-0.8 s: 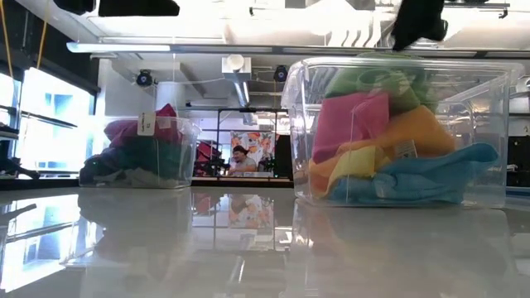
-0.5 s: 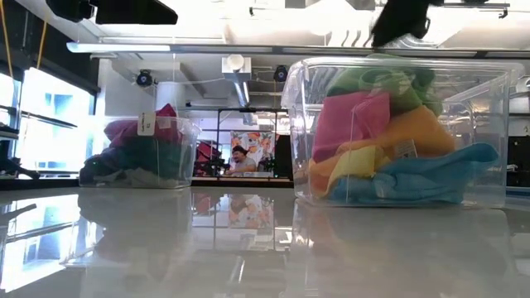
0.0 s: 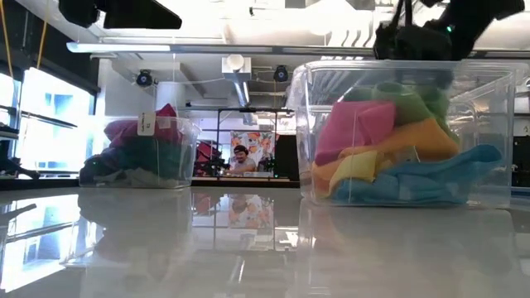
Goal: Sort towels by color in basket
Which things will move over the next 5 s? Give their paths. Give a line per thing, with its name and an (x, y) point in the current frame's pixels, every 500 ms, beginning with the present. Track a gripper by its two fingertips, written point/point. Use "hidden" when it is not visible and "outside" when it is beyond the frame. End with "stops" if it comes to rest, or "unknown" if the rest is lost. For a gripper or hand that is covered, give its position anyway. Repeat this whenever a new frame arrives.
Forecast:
clear plastic bin of bright towels: (407, 133) (407, 133) (407, 133) (434, 133) (457, 132) (476, 131) (484, 131) stops
light green towel: (400, 108) (399, 105) (398, 104) (428, 103) (456, 101) (482, 99) (492, 99) stops
robot's left gripper: (179, 19)/(182, 22) outside outside (154, 8)/(158, 3) (152, 17)/(156, 12) (152, 19)/(155, 14) (152, 19)/(155, 15) (173, 34)/(175, 28) (155, 29)/(155, 26) (124, 22)/(124, 22) (124, 46)/(124, 46)
robot's right gripper: (378, 123)/(380, 128) (342, 22)/(344, 33) (264, 47)/(268, 55) (288, 99)/(291, 102) (366, 87)/(365, 87) (368, 28)/(366, 36) (416, 5)/(405, 18) (448, 16)/(432, 29) (439, 57)/(439, 57) (437, 61)/(436, 62) (435, 64)/(435, 64)

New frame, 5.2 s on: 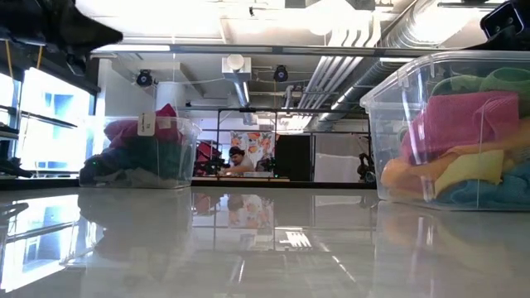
robot's left gripper: (124, 39)/(124, 39) (132, 37)/(132, 37) (134, 67)/(134, 67) stops

